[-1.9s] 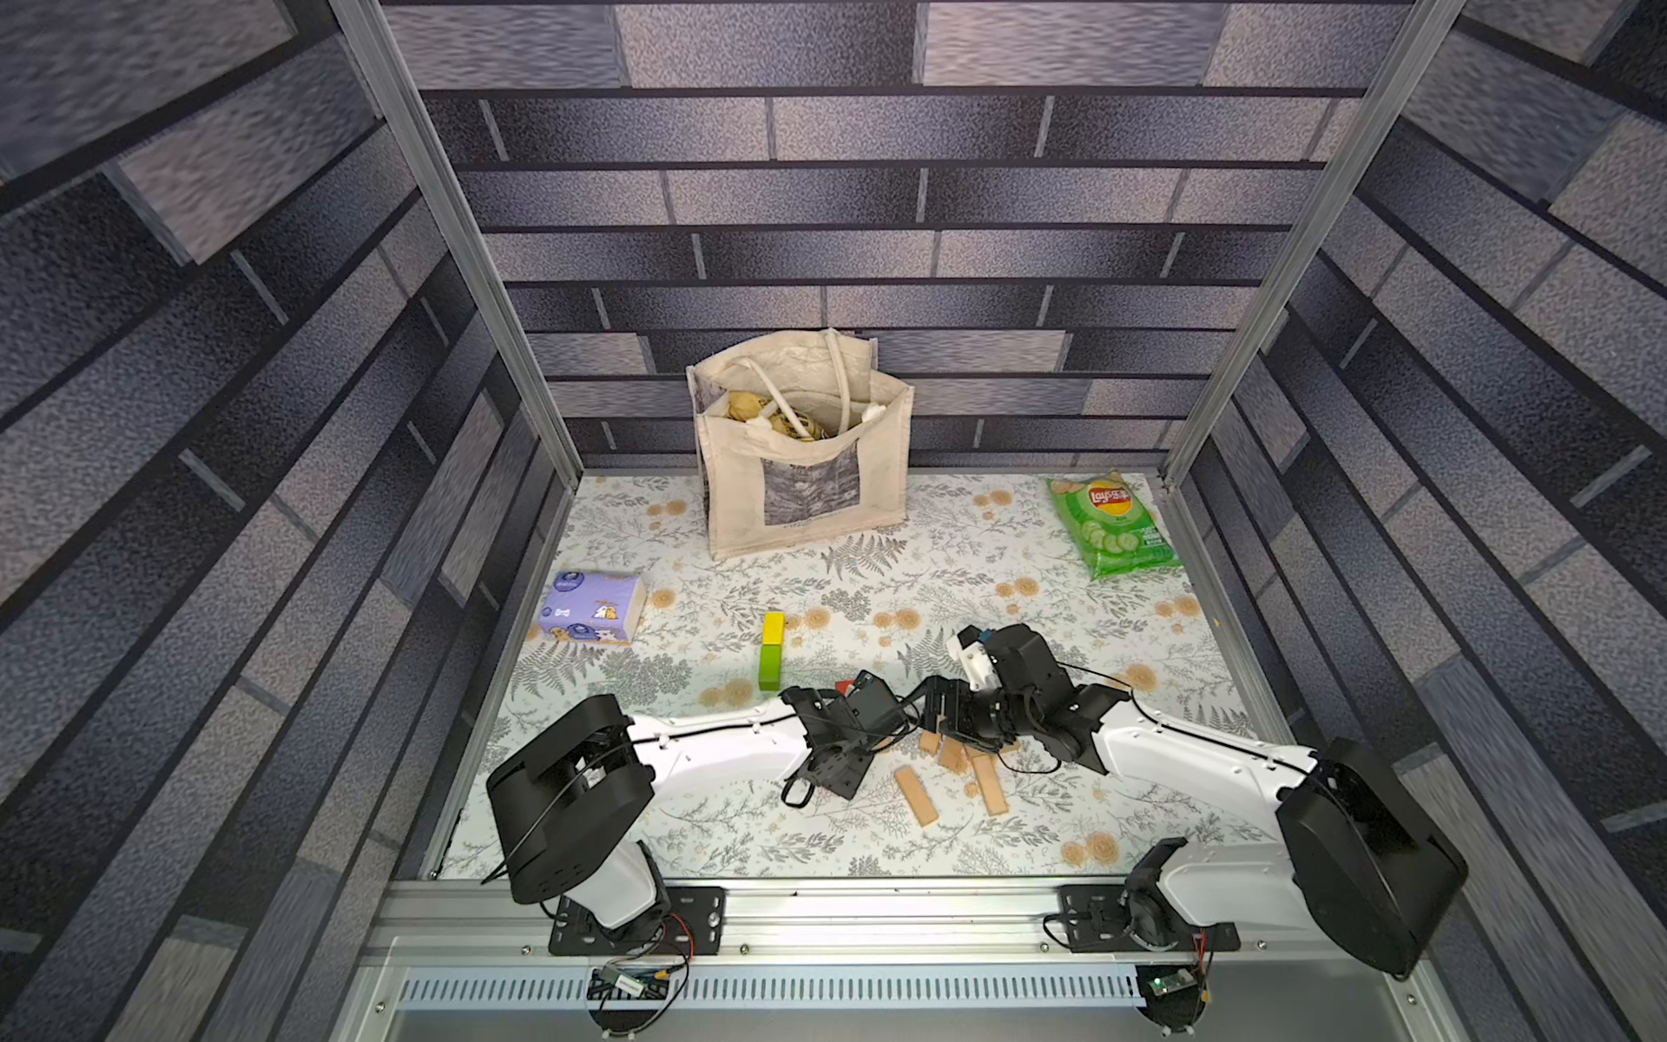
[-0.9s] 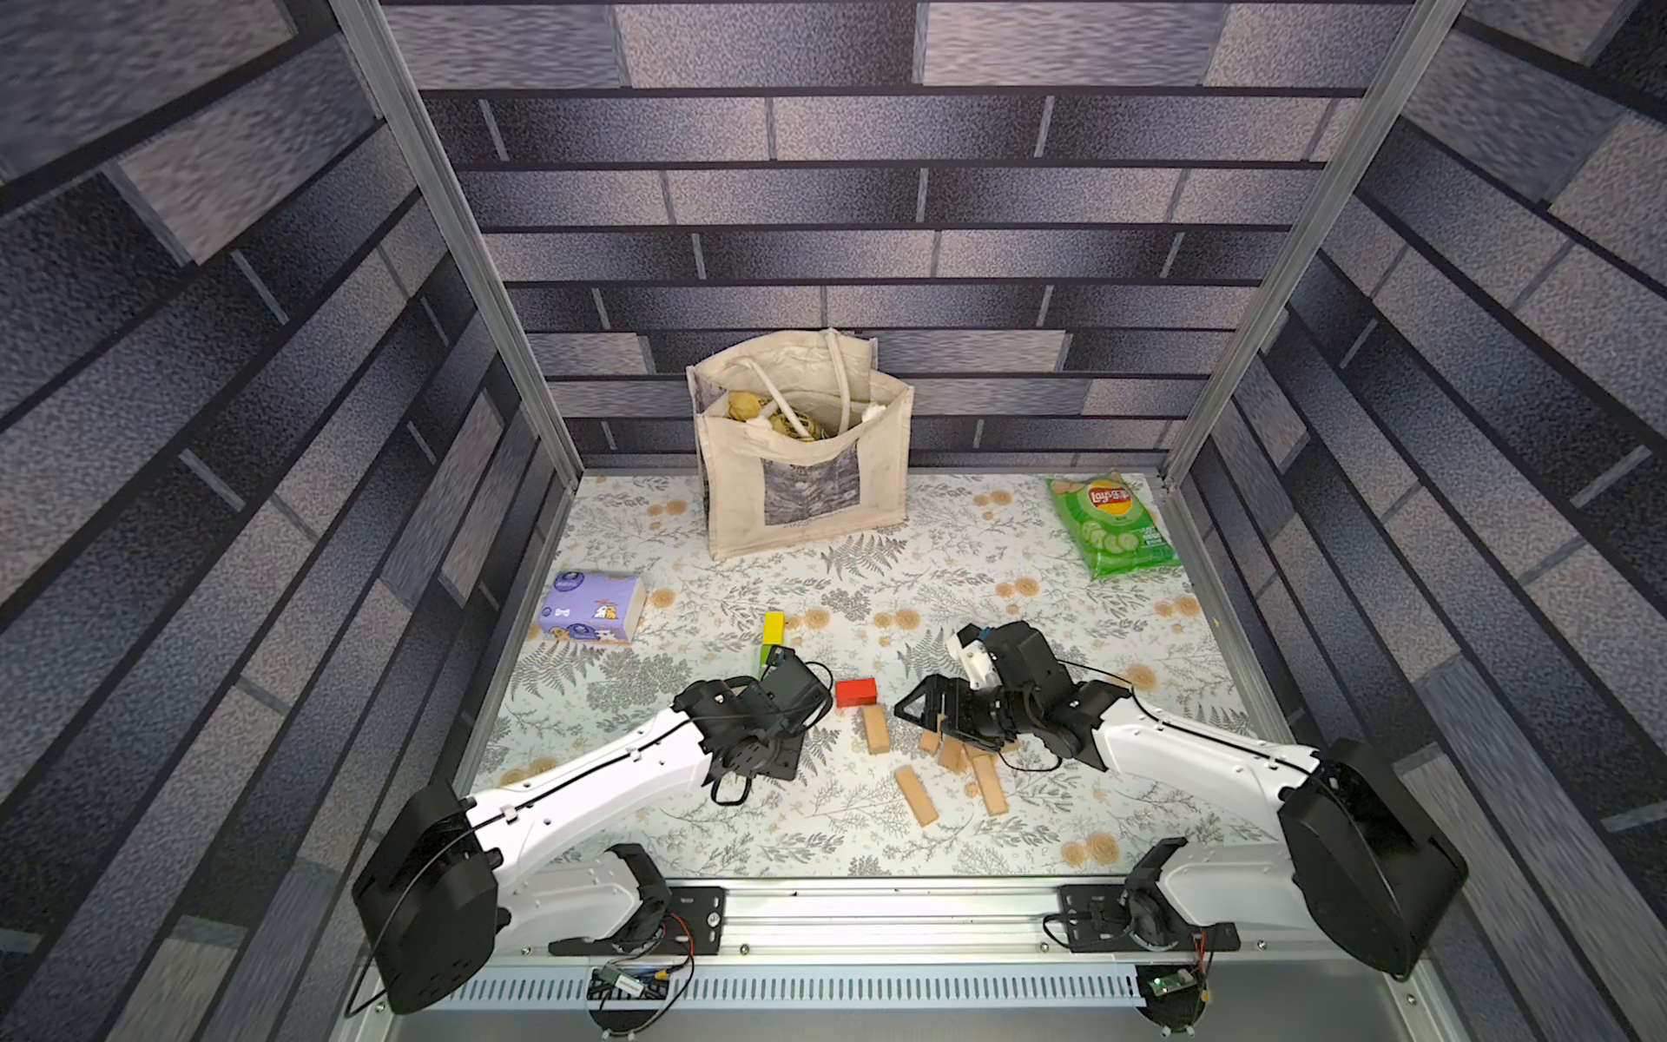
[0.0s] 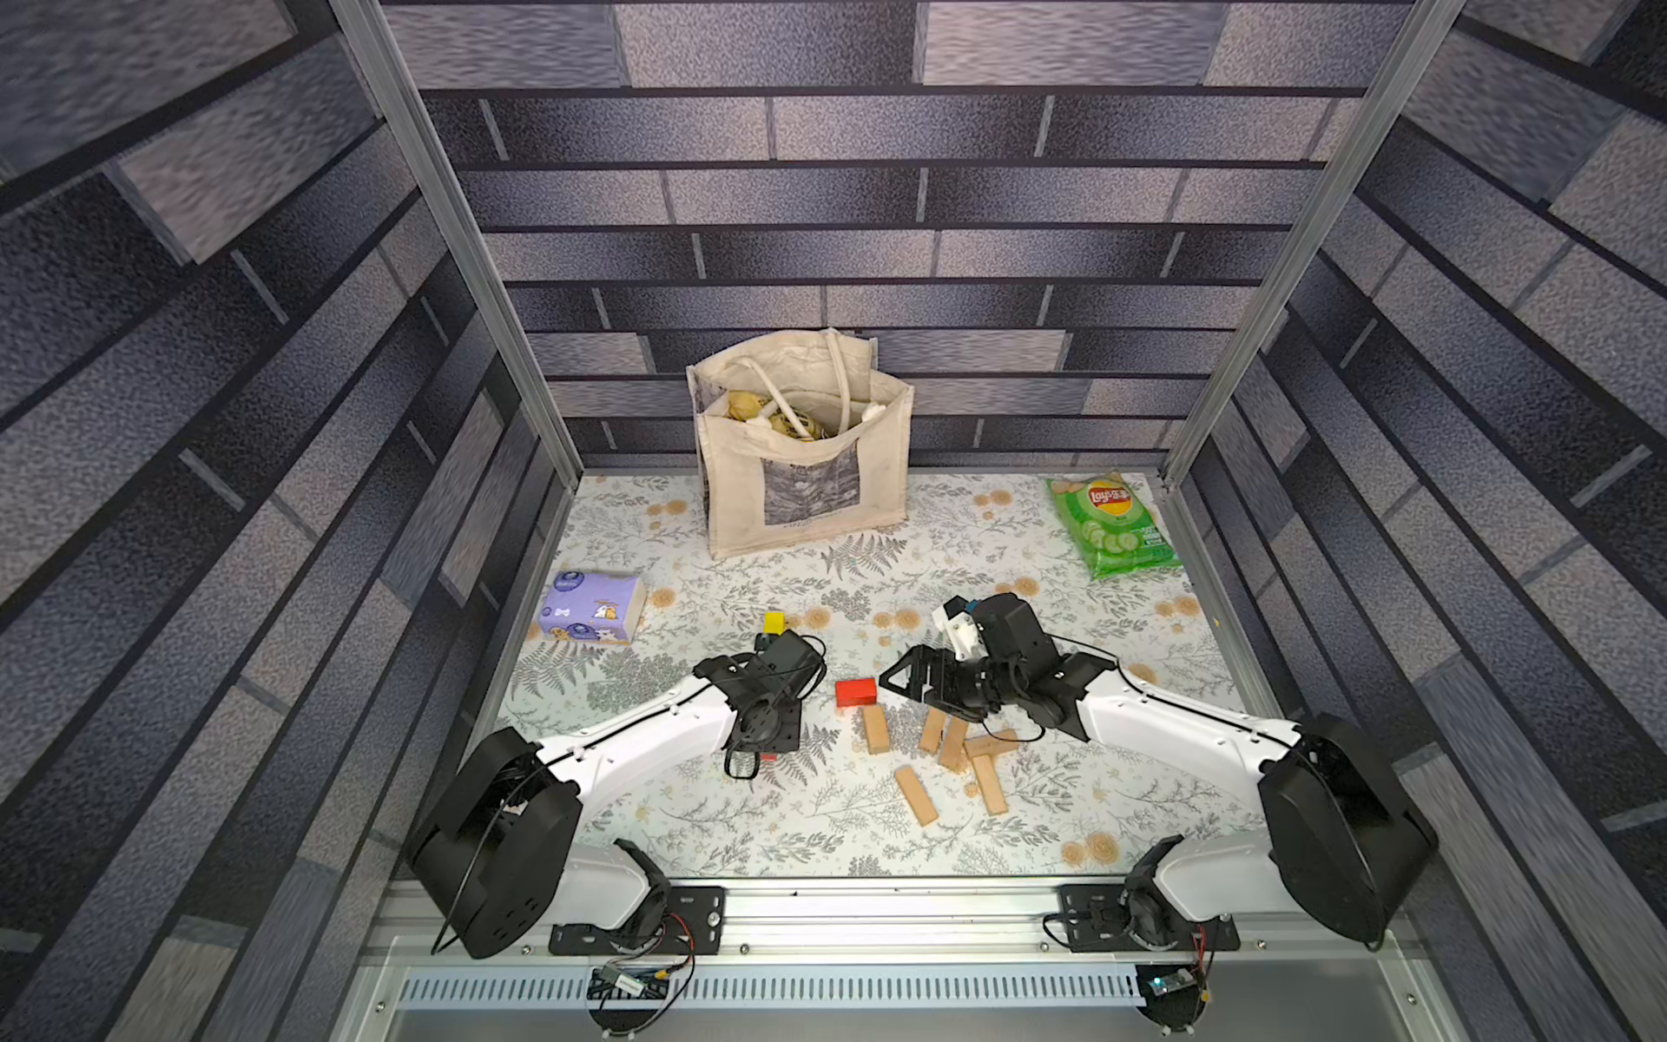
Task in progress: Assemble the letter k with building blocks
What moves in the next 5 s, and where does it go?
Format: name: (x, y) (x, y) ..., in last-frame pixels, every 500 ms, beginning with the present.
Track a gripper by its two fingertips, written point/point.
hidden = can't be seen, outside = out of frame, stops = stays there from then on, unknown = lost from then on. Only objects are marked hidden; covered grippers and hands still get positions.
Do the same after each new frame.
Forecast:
long red block: (766, 745) (766, 742) (768, 733) (770, 724) (771, 718) stops

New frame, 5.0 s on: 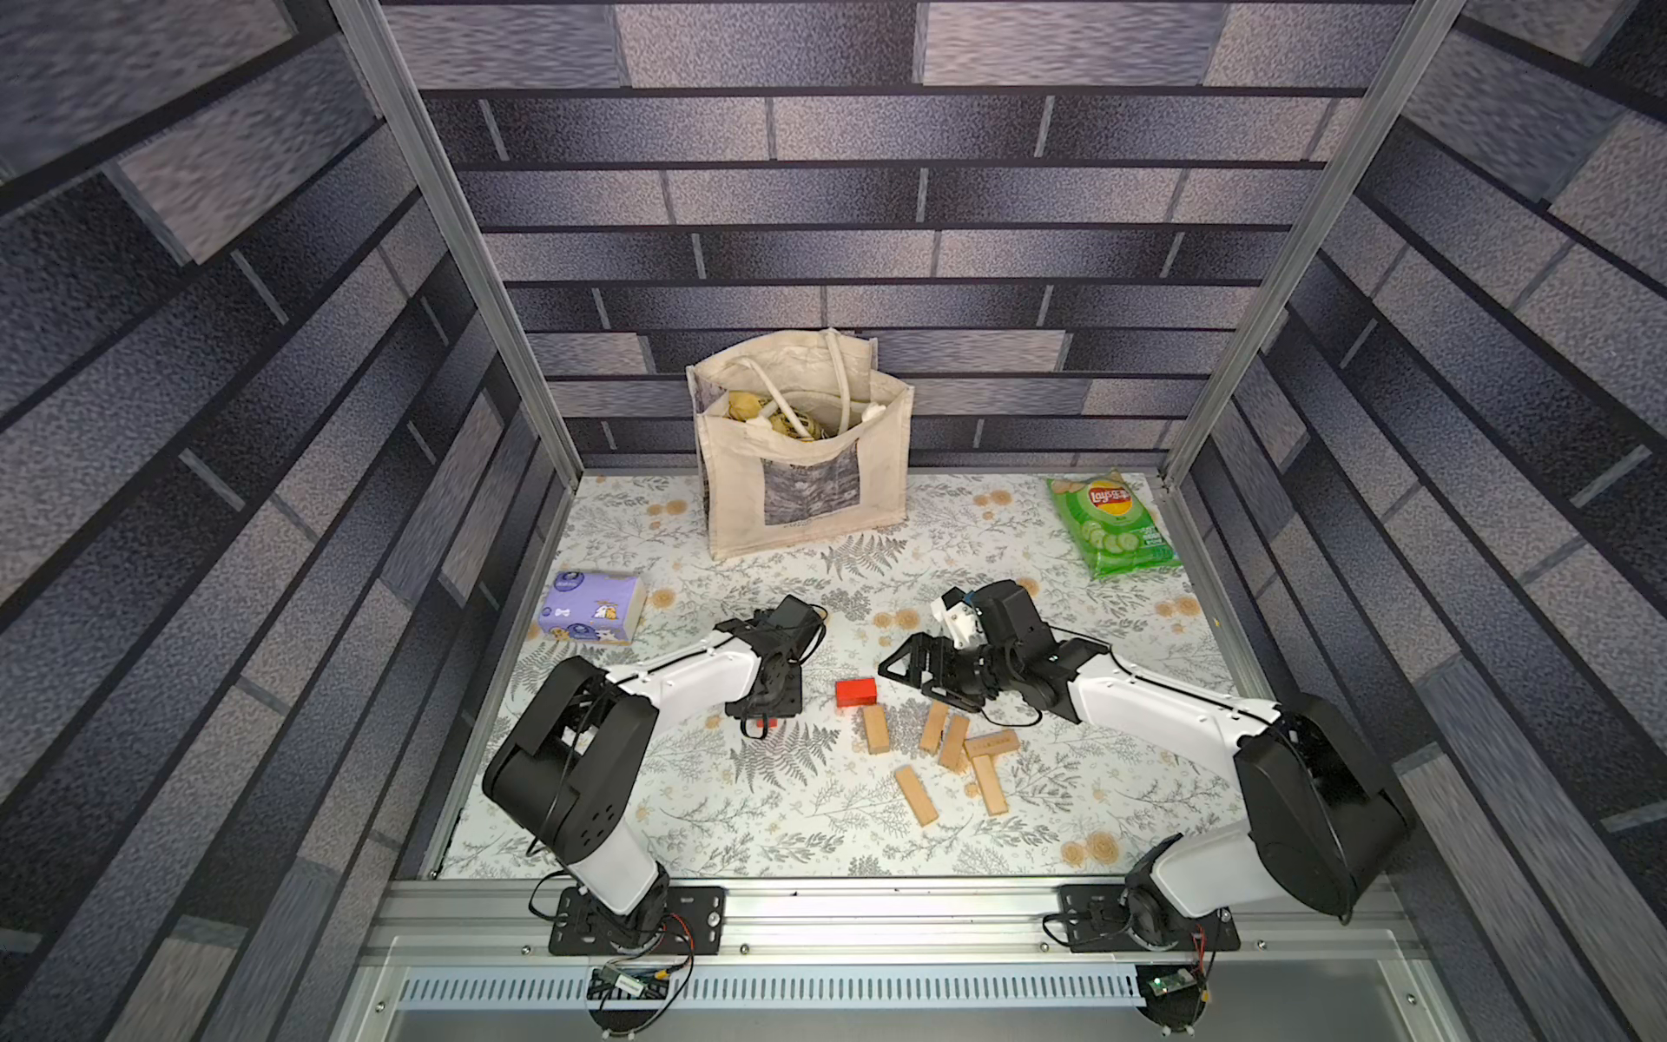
robot's left gripper: (753, 705)/(780, 704) (755, 704)/(780, 703) (754, 703)/(780, 703) (753, 701)/(782, 701) (749, 699)/(783, 699) (755, 680)/(794, 685) (821, 685)/(861, 714) (831, 675)/(860, 709) (828, 663)/(854, 698) (829, 670)/(852, 704) (848, 667)/(869, 698)
robot's right gripper: (881, 669)/(922, 689) (880, 669)/(921, 688) (880, 669)/(920, 688) (879, 672)/(919, 691) (879, 672)/(919, 692) (883, 674)/(924, 693) (917, 685)/(958, 698) (944, 696)/(983, 715) stops

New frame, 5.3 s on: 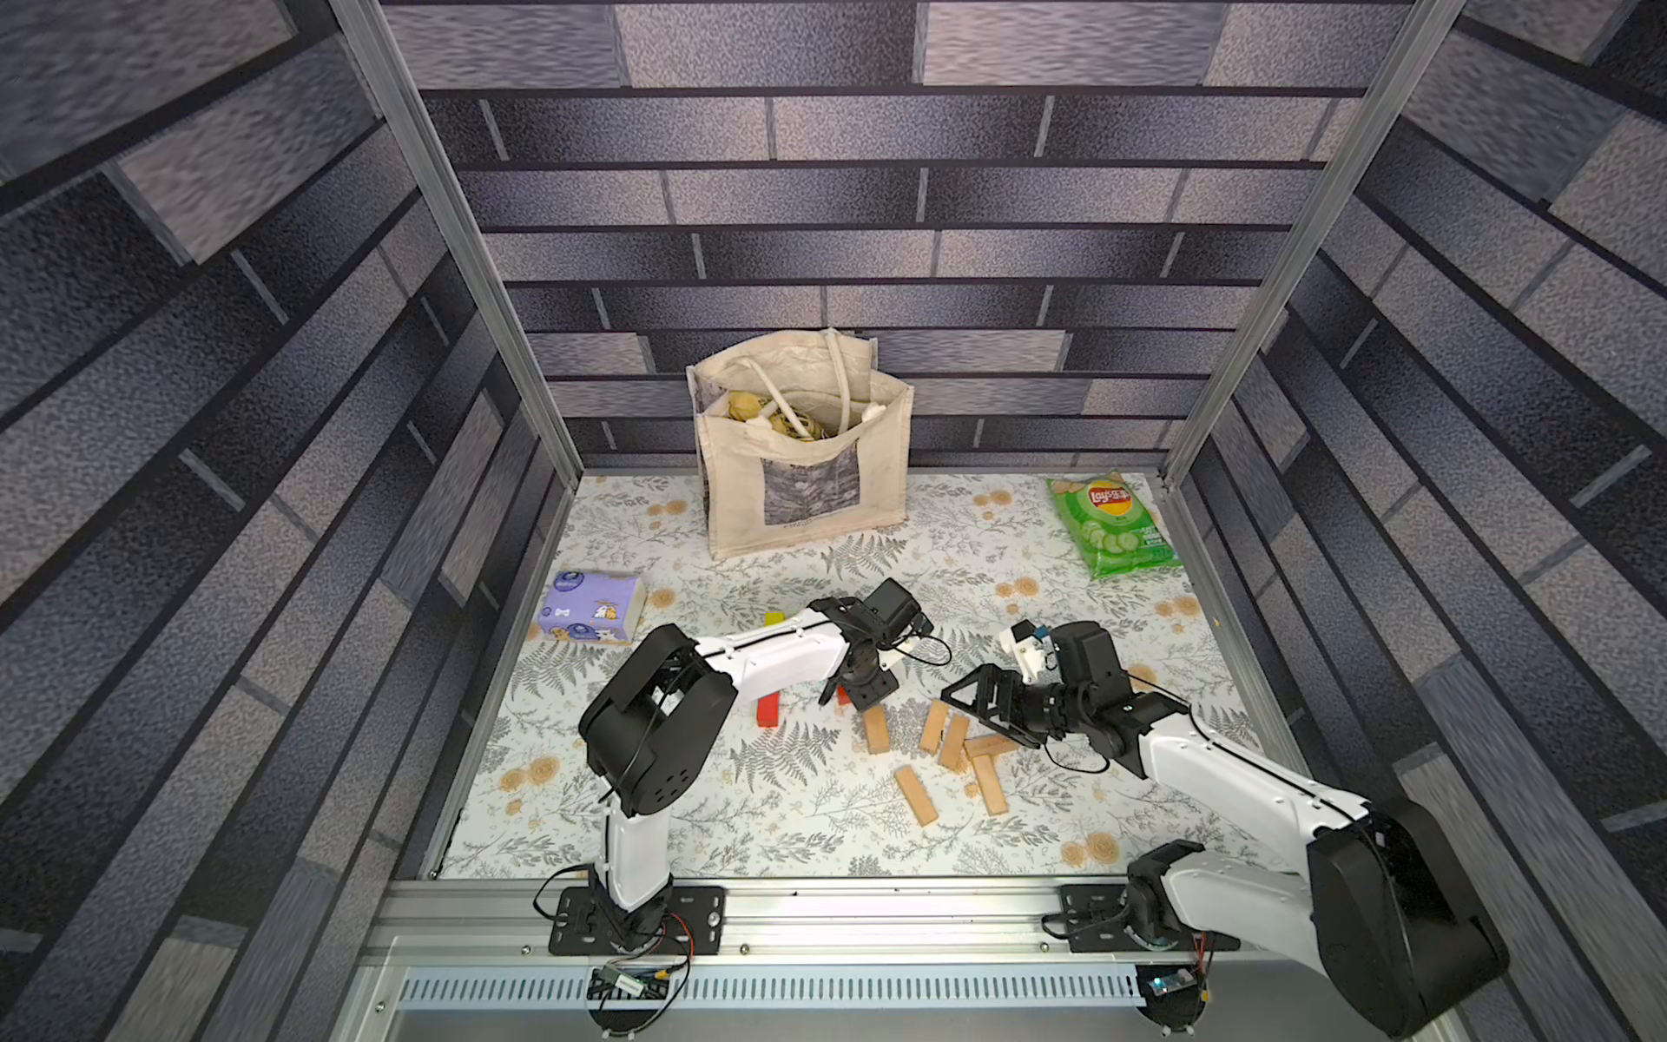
short red block: (854, 690) (852, 682) (850, 673) (838, 659) (828, 649) (822, 647) (815, 651) (812, 650) stops
robot's left gripper: (856, 665)/(875, 693) (864, 671)/(874, 686) (867, 657)/(877, 672) (840, 638)/(852, 651) (829, 633)/(841, 645) (826, 627)/(838, 640) (821, 631)/(832, 644) (818, 628)/(829, 641) stops

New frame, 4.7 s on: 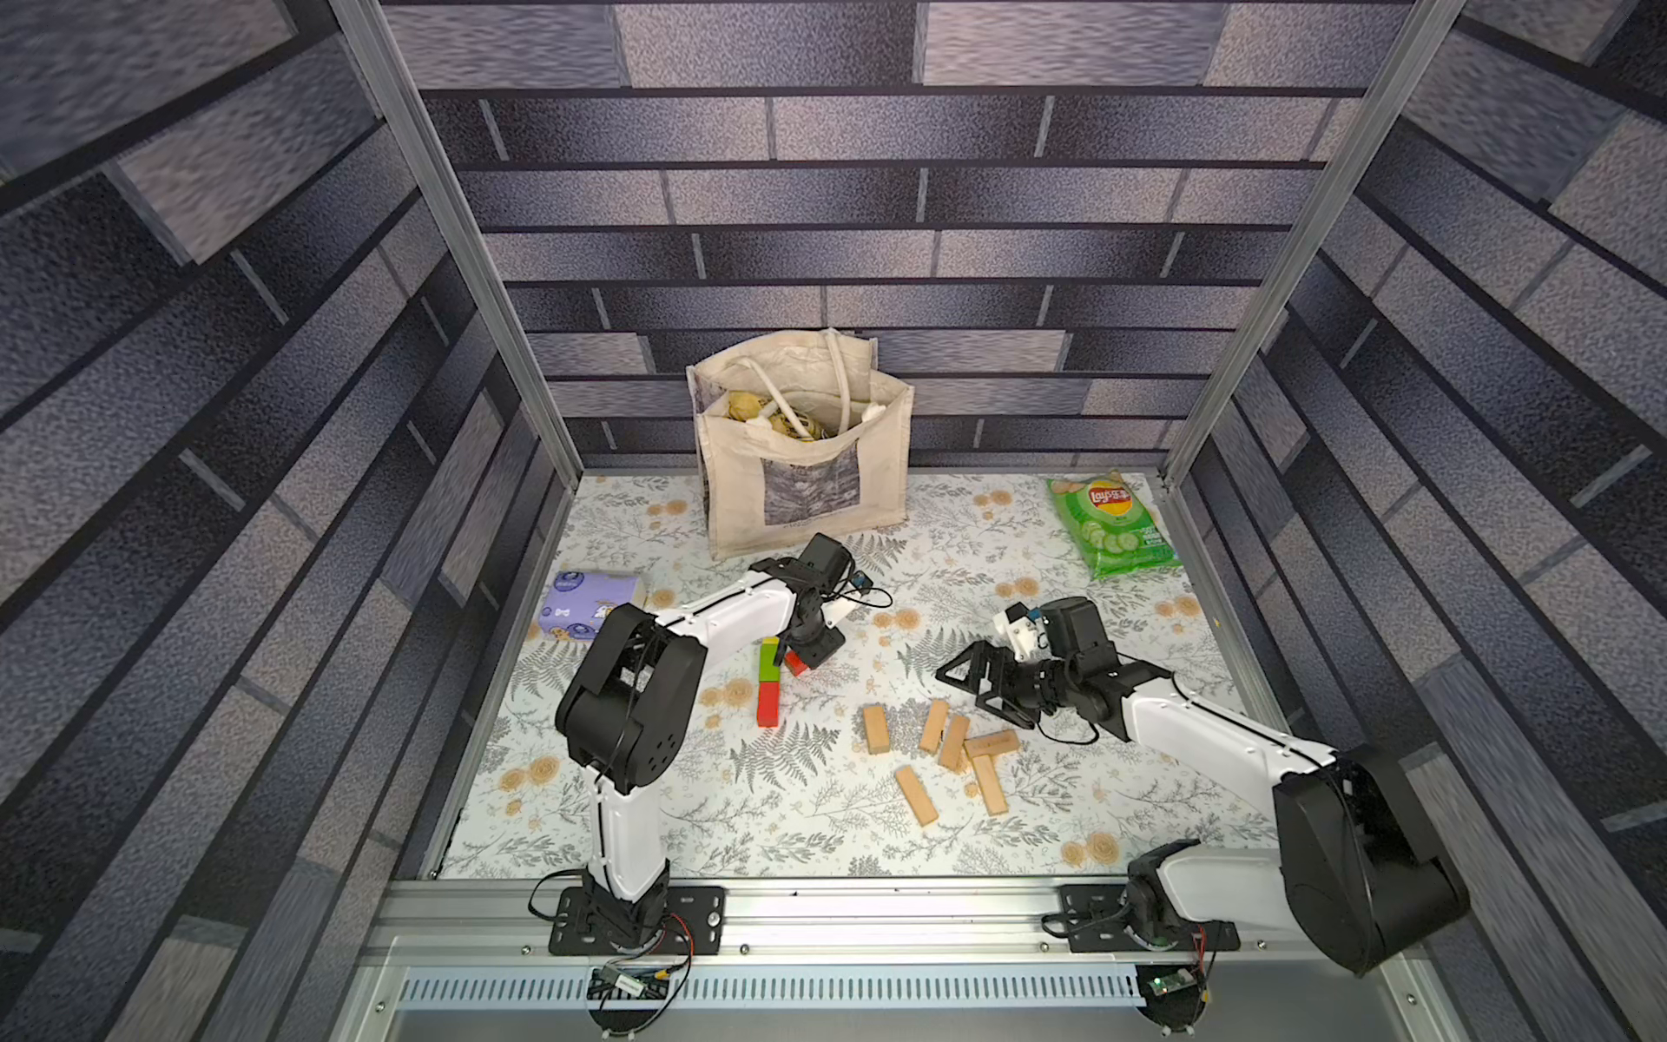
robot's left gripper: (809, 638)/(821, 651) (809, 636)/(820, 649) (811, 635)/(822, 649) (810, 634)/(820, 648) (809, 634)/(819, 648) (809, 634)/(819, 648) (808, 634)/(818, 648) (803, 635)/(816, 653) (803, 638)/(818, 659) (805, 609)/(823, 635) (791, 573)/(836, 617)

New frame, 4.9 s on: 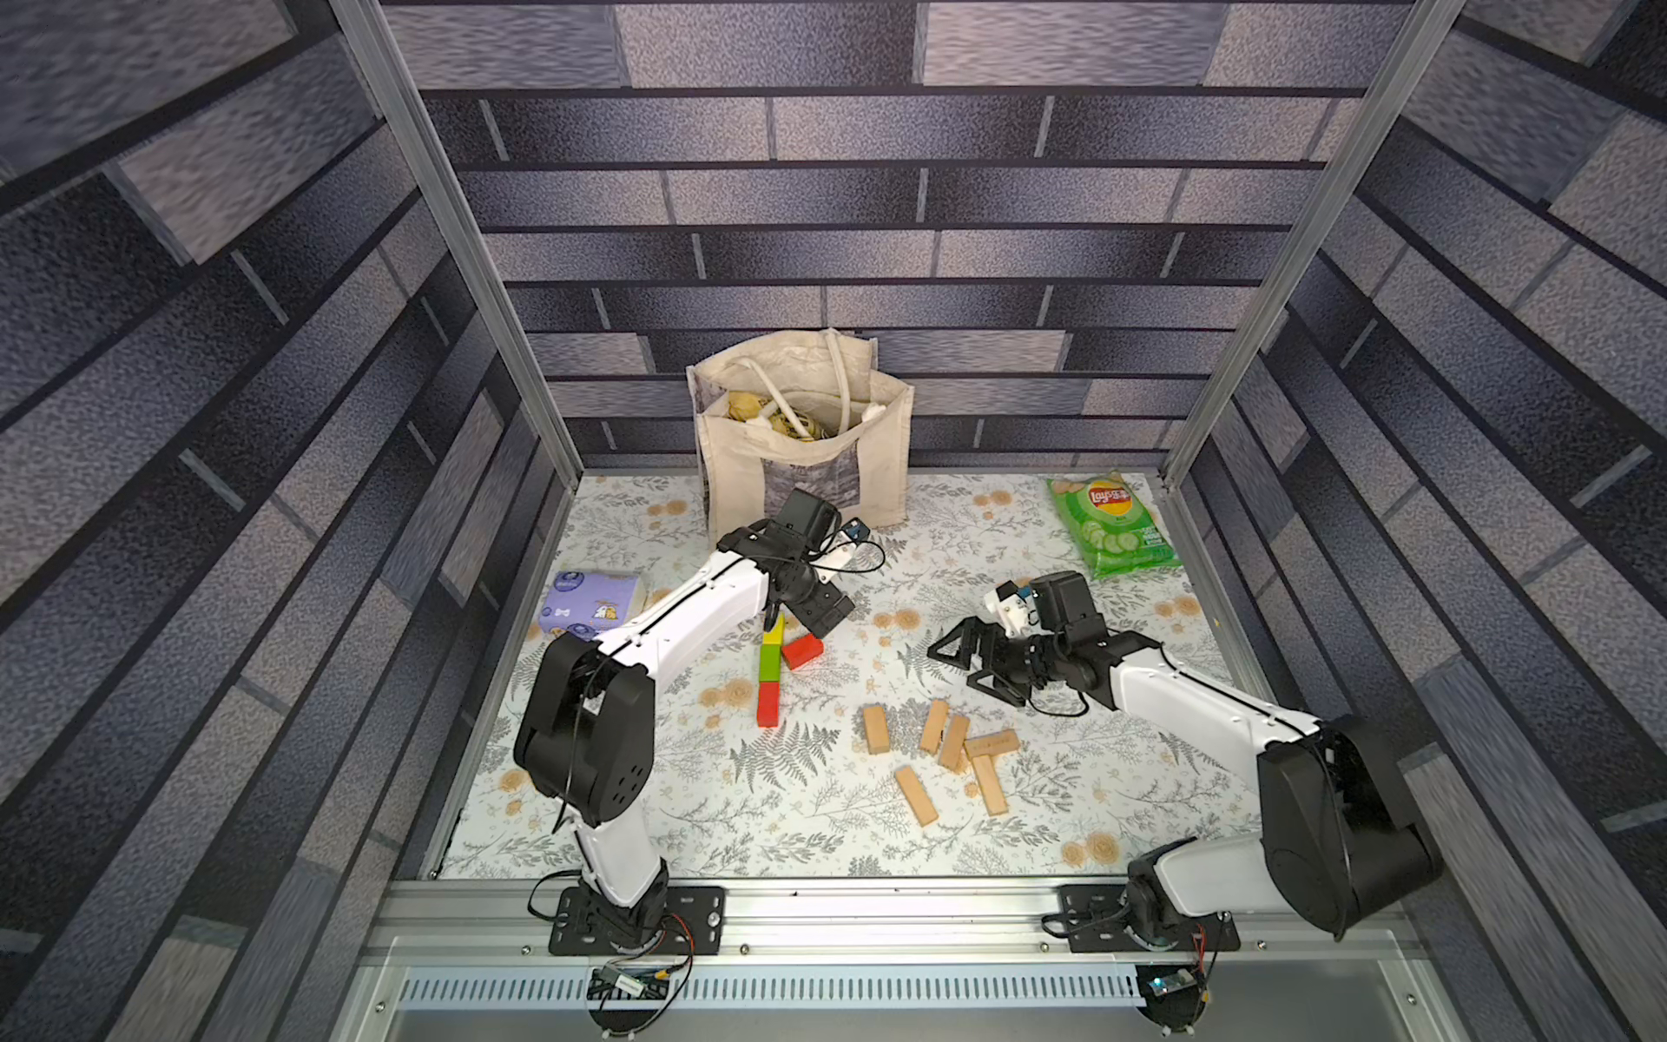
plain wooden block: (875, 729) (875, 729) (875, 729) (875, 729) hidden hidden hidden (839, 696) (828, 694) (815, 693) (811, 689)
robot's left gripper: (796, 571)/(837, 615) (772, 606)/(830, 629) (735, 684)/(790, 665) (737, 701)/(784, 671) (733, 708)/(781, 679) (733, 709)/(780, 679) (732, 711)/(779, 678) (709, 693)/(745, 649) stops
robot's right gripper: (930, 652)/(967, 680) (922, 647)/(970, 665) (897, 721)/(943, 719) (851, 716)/(894, 708) (859, 751)/(896, 742) (860, 749)/(886, 741) (874, 742)/(893, 733) (846, 708)/(858, 692) (830, 712)/(841, 695) (820, 713)/(830, 697) (818, 707)/(828, 692)

